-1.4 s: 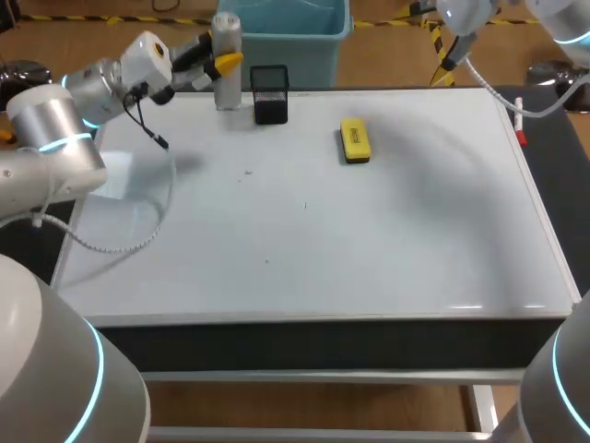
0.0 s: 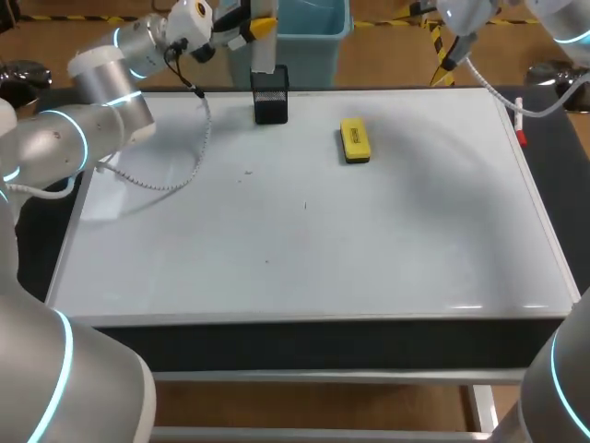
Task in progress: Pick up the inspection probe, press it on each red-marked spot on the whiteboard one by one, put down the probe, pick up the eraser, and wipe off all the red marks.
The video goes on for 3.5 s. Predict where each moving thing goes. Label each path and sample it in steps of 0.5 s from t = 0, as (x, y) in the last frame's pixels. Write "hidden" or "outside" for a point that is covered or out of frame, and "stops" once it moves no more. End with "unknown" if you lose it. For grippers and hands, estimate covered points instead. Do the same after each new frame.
white cylindrical inspection probe: (264, 25) (269, 40) (270, 49) (271, 58) (273, 64) (273, 68) (274, 72) (275, 73)
robot's left gripper: (270, 8) (276, 17) (277, 27) (277, 35) (280, 44) (278, 42) (275, 36) (264, 34)

